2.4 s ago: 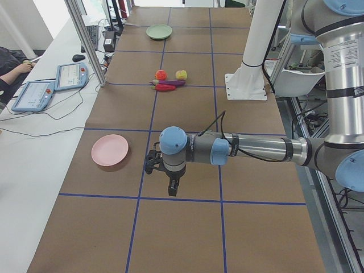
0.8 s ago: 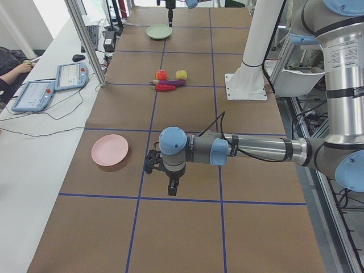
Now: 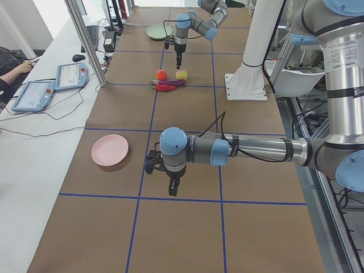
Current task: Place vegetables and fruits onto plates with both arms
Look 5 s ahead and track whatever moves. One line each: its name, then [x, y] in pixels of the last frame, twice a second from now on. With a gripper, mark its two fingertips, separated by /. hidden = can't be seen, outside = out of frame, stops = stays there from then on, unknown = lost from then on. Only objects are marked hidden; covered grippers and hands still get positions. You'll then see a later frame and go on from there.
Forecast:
yellow-green peach: [181, 75] [181, 75] [181, 75] [179, 72] [173, 62] [167, 50] [162, 37] [156, 23] [158, 24] [161, 27] [163, 29]
robot's right gripper: [178, 70]/[178, 63] [181, 78]/[181, 69] [182, 81]/[181, 72] [182, 79]/[181, 72] [177, 70]/[176, 64] [163, 50]/[162, 44] [155, 31]/[153, 27] [158, 26]/[156, 23] [161, 26]/[158, 21] [155, 27]/[154, 23] [157, 45]/[158, 41]

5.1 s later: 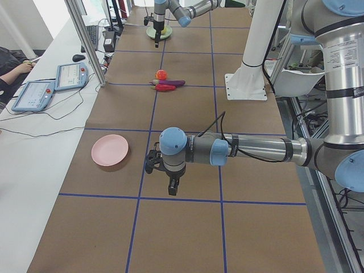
red pomegranate: [161, 75] [161, 75] [161, 75] [161, 74] [160, 70] [160, 66] [158, 51] [156, 30] [156, 26] [155, 27] [153, 30]
robot's left gripper: [174, 191]/[178, 172] [174, 192]/[178, 172] [174, 191]/[178, 172] [174, 191]/[178, 171] [173, 191]/[178, 171] [173, 191]/[178, 171] [173, 191]/[178, 171] [173, 191]/[178, 171] [174, 191]/[178, 171] [174, 191]/[178, 171] [167, 186]/[173, 166]
robot's right gripper: [157, 49]/[159, 43] [163, 70]/[165, 63] [163, 76]/[163, 68] [162, 78]/[162, 69] [162, 80]/[162, 72] [161, 76]/[162, 70] [160, 55]/[159, 49] [158, 33]/[156, 28] [159, 29]/[156, 25] [158, 29]/[156, 24] [157, 17]/[157, 13]

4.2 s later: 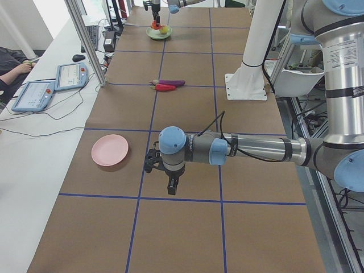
red pomegranate: [156, 25] [154, 28] [152, 31] stops
robot's left gripper: [174, 191]/[178, 171] [173, 189]/[177, 170] [159, 181]/[166, 162] [146, 166]/[153, 148] [145, 129]/[151, 114] [150, 107]/[152, 96] [157, 95]/[158, 85] [160, 93]/[160, 84] [161, 93]/[161, 85] [162, 93]/[162, 86] [162, 92]/[162, 88]
robot's right gripper: [159, 29]/[156, 25] [157, 26]/[156, 21] [161, 9]/[161, 5] [176, 1]/outside stops

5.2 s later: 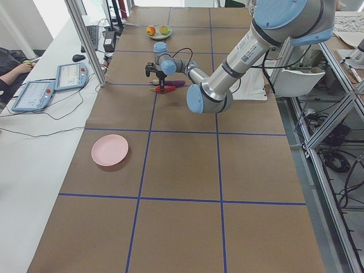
red chili pepper: [164, 89] [148, 93] [133, 104] [119, 130] [106, 156] stops
purple eggplant: [169, 82] [169, 82] [169, 82] [169, 82] [169, 82] [169, 82] [169, 82] [168, 82] [163, 82] [158, 82] [141, 97]
robot's left gripper: [162, 92]/[162, 89] [151, 91]/[152, 88] [124, 107]/[127, 104] [104, 133]/[108, 131] [99, 153]/[107, 149] [108, 129]/[116, 120] [145, 97]/[147, 88] [163, 88]/[164, 79] [168, 87]/[169, 81] [164, 85]/[164, 81] [140, 94]/[142, 91]

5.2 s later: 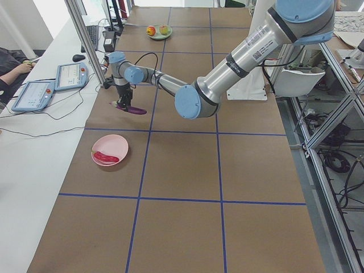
purple eggplant: [129, 109] [116, 138] [111, 149] stops
robot's left gripper: [127, 111]/[130, 107] [109, 145]/[113, 142] [105, 152]/[111, 146] [103, 147]/[112, 135] [111, 159]/[117, 142] [136, 190]/[142, 171] [182, 201]/[185, 181] [185, 199]/[188, 179] [182, 194]/[185, 174] stops

